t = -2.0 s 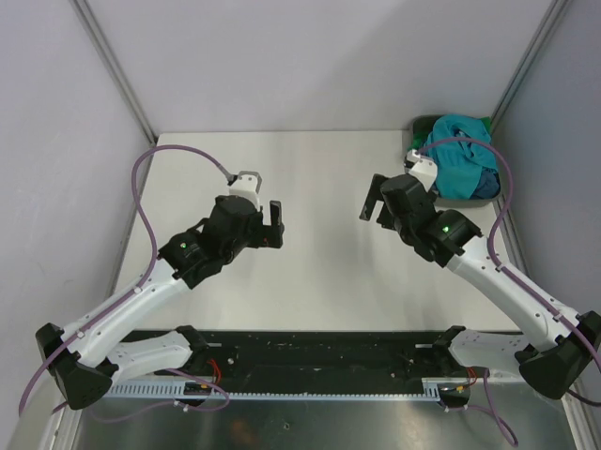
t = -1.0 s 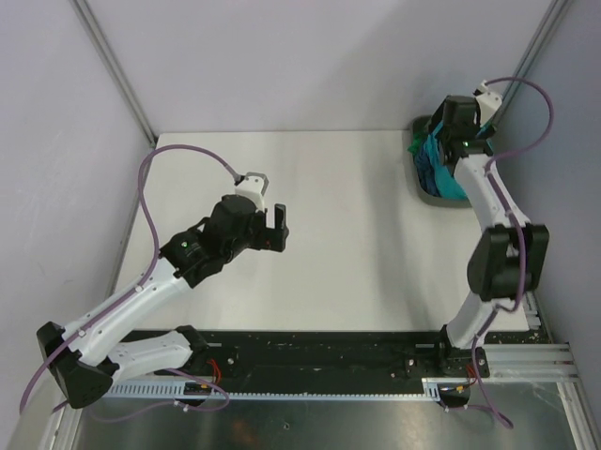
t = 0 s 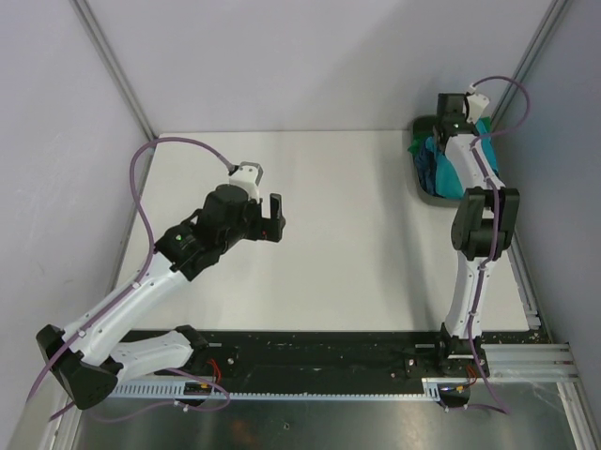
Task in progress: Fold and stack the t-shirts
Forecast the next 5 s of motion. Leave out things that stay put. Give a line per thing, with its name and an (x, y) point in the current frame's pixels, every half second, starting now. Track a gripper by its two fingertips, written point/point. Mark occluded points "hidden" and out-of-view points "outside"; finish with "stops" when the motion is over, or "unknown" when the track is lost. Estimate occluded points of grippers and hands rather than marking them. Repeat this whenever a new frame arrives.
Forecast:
teal t-shirt: (460, 157) (460, 120) (386, 178) (330, 224) (329, 226) (329, 226) (329, 226) (325, 218) (320, 207) (315, 194) (316, 182)
robot's left gripper: (250, 214)/(283, 220) (247, 211)/(281, 217) (238, 208)/(273, 212) (238, 225)/(271, 228) (244, 235)/(276, 237) (243, 238)/(275, 241) (243, 238)/(275, 241) (244, 239)/(276, 242) (261, 256)/(289, 256) (277, 258)/(303, 257) (306, 266)/(331, 267)
robot's right gripper: (454, 142)/(454, 142) (478, 71)/(478, 71) (376, 117)/(376, 117) (322, 173)/(353, 174) (350, 247)/(370, 244) (335, 255)/(347, 251) (334, 251)/(345, 248) (333, 251)/(333, 251) (321, 187)/(321, 187) (322, 120)/(322, 120) (319, 100)/(319, 100)

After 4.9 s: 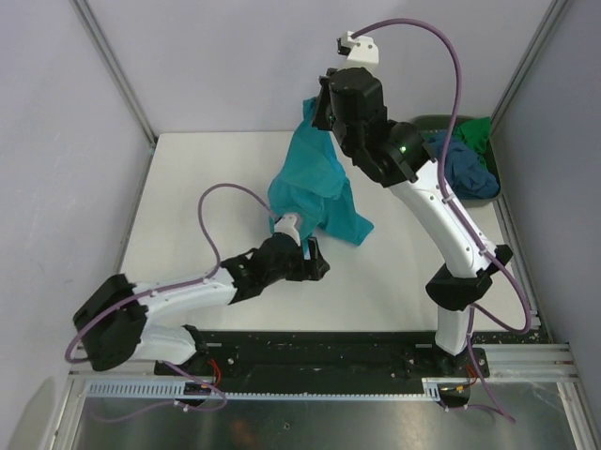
teal t-shirt: (316, 182) (315, 186) (315, 186) (314, 183) (316, 165) (320, 135) (308, 117) (296, 199) (291, 205) (291, 207) (299, 216)
robot's left gripper: (304, 265)/(328, 266) (351, 246)/(379, 241) (342, 246)/(367, 239) (347, 241)/(349, 241) (282, 223)/(282, 223) (227, 131)/(227, 131) (211, 91)/(211, 91) (218, 257)/(236, 250) (198, 262)/(213, 251) (204, 226)/(217, 216) (215, 191)/(229, 181)
robot's right gripper: (318, 100)/(318, 100) (315, 109)/(315, 109) (317, 109)/(317, 109) (320, 109)/(320, 109) (378, 80)/(378, 80) (397, 77)/(397, 77) (416, 86)/(416, 86) (368, 247)/(389, 257) (340, 216)/(359, 219) (347, 225)/(358, 226) (371, 251)/(380, 252)

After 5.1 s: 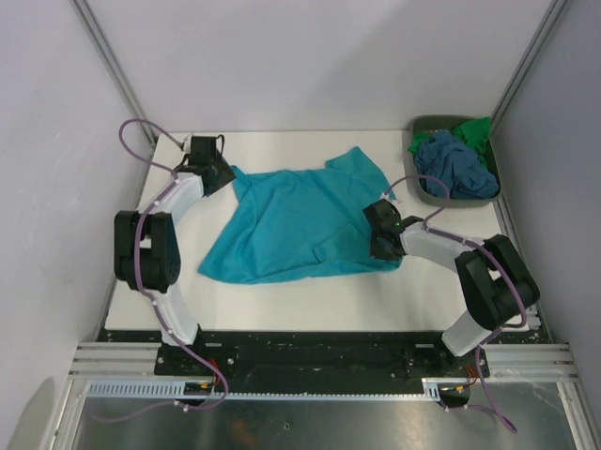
robot's left gripper: (217, 187)/(230, 178) (229, 178)/(242, 171) (236, 173)/(246, 168) (233, 173)/(241, 169) (236, 177)/(236, 177) (222, 158)/(222, 158) (207, 182)/(225, 171) (225, 231)/(242, 223) (213, 247)/(230, 236) (203, 255)/(220, 243) (198, 257)/(216, 244)
robot's right gripper: (377, 256)/(386, 257) (382, 259)/(391, 260) (381, 259)/(390, 260) (380, 259)/(389, 260) (381, 258)/(389, 259) (385, 257)/(392, 258) (370, 245)/(382, 246) (355, 226)/(370, 226) (349, 224)/(364, 223) (348, 226)/(357, 226) (352, 229)/(352, 229)

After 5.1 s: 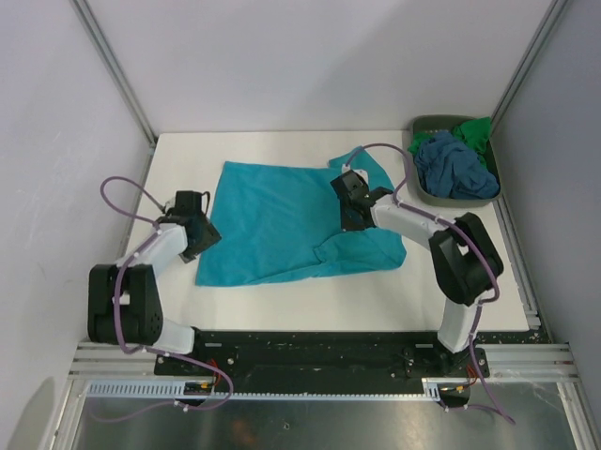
robot's left gripper: (195, 256)/(213, 243) (186, 285)/(199, 271) (191, 287)/(198, 279) (195, 288)/(201, 281) (198, 281)/(198, 281) (196, 275)/(196, 275) (196, 264)/(196, 264) (213, 224)/(213, 224) stops
robot's right gripper: (351, 227)/(351, 227) (351, 248)/(351, 248) (354, 251)/(354, 251) (354, 251)/(354, 251) (357, 249)/(357, 249) (372, 290)/(372, 290) (383, 288)/(383, 288) (379, 234)/(379, 234) (381, 227)/(381, 227) (383, 219)/(383, 219) (382, 215)/(382, 215)

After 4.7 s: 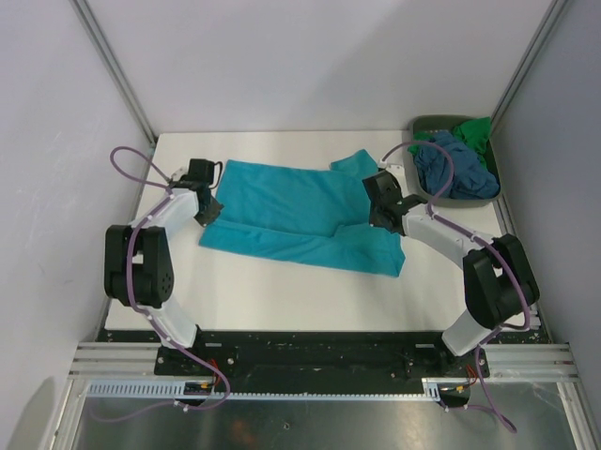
robot's left gripper: (211, 220)/(211, 220) (212, 221)/(212, 221) (201, 225)/(216, 212) (202, 226)/(218, 212) (204, 229)/(219, 216) (204, 229)/(219, 217) (204, 232)/(219, 220) (205, 235)/(220, 222) (193, 244)/(204, 233) (195, 249)/(205, 239) (198, 248)/(201, 244)
robot's right gripper: (382, 218)/(382, 218) (382, 214)/(382, 214) (379, 224)/(391, 225) (337, 207)/(344, 206) (339, 221)/(345, 221) (339, 225)/(343, 224) (336, 223)/(336, 223) (330, 224)/(332, 224) (351, 218)/(360, 219) (389, 256)/(397, 258) (395, 269)/(406, 273)

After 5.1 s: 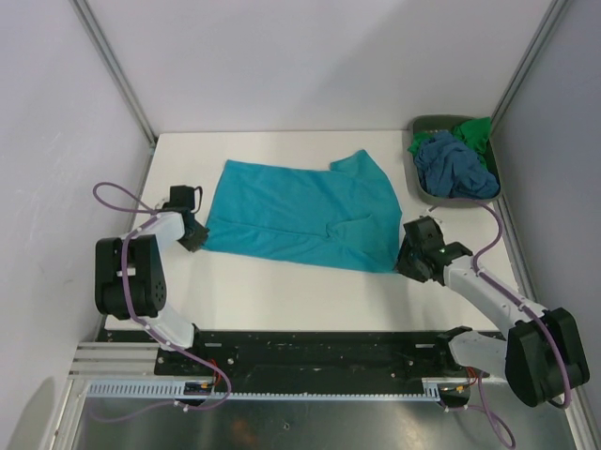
teal t-shirt: (304, 212) (304, 212) (304, 213) (301, 234) (300, 248) stops
robot's left gripper: (199, 247)/(201, 245) (200, 245)/(200, 245) (199, 246)/(199, 246) (191, 274)/(191, 274) (182, 295)/(192, 278) (190, 200)/(201, 192) (207, 191)/(216, 186) (213, 198)/(220, 195) (213, 192)/(218, 190) stops
robot's right gripper: (396, 270)/(406, 273) (388, 269)/(398, 273) (392, 268)/(392, 268) (396, 283)/(396, 283) (392, 301)/(407, 310) (374, 224)/(389, 229) (373, 207)/(387, 211) (374, 208)/(387, 211) (373, 205)/(386, 208) (371, 203)/(383, 206) (365, 186)/(376, 189)

